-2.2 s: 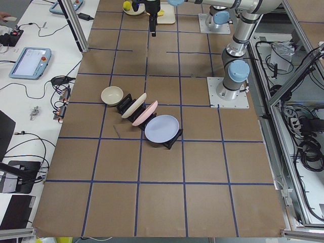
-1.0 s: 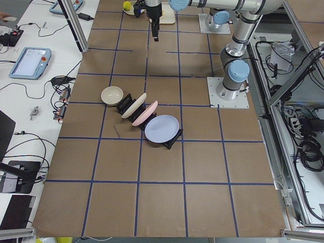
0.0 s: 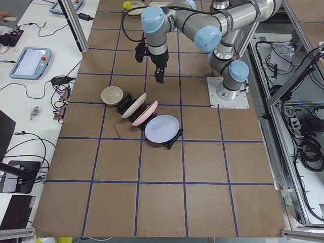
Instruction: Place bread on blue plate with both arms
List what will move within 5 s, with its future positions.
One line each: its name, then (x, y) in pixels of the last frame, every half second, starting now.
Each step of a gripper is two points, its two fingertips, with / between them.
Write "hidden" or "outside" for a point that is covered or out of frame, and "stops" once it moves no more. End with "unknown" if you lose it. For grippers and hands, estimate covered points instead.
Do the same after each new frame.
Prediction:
blue plate: (162, 129) (162, 129) (162, 129) (162, 129) (162, 129) (162, 129) (162, 129) (168, 119) (175, 109) (179, 96) (173, 71)
robot's left gripper: (162, 82)/(164, 68) (168, 116)/(171, 99) (160, 143)/(164, 126) (156, 148)/(158, 132) (157, 147)/(159, 133) (159, 144)/(160, 138) (158, 141)/(159, 140) (159, 140)/(159, 139) (166, 133)/(166, 132) (176, 111)/(176, 110) (171, 83)/(171, 81)
robot's right gripper: (144, 2)/outside (143, 2)/outside (143, 2)/outside (143, 2)/outside outside (152, 6)/(150, 1) (153, 13)/(151, 8) (153, 14)/(152, 11) (151, 5)/(151, 5) outside outside

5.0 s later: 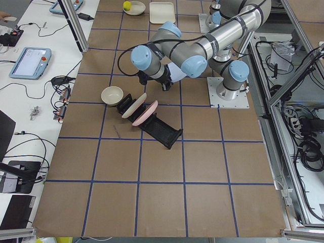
blue plate: (174, 72) (164, 59) (154, 46) (149, 45) (147, 47) stops
robot's left gripper: (172, 84)/(172, 83) (162, 61)/(162, 60) (157, 52)/(156, 51) (148, 52)/(148, 51) (144, 53)/(144, 50) (143, 53)/(142, 42) (151, 48)/(152, 38) (153, 41)/(155, 31) (152, 40)/(154, 30) (149, 40)/(151, 30) (148, 40)/(151, 30)
robot's right gripper: outside outside outside (147, 1)/(147, 1) (141, 19)/(141, 19) (137, 35)/(137, 34) (137, 41)/(137, 38) (137, 42)/(137, 35) (133, 35)/(130, 29) (130, 22)/(126, 15) (137, 8)/(135, 1)

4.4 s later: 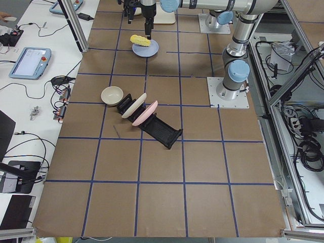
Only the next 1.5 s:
robot's right gripper: (129, 24)/(126, 17) (135, 10)/(133, 4) (142, 1)/outside outside

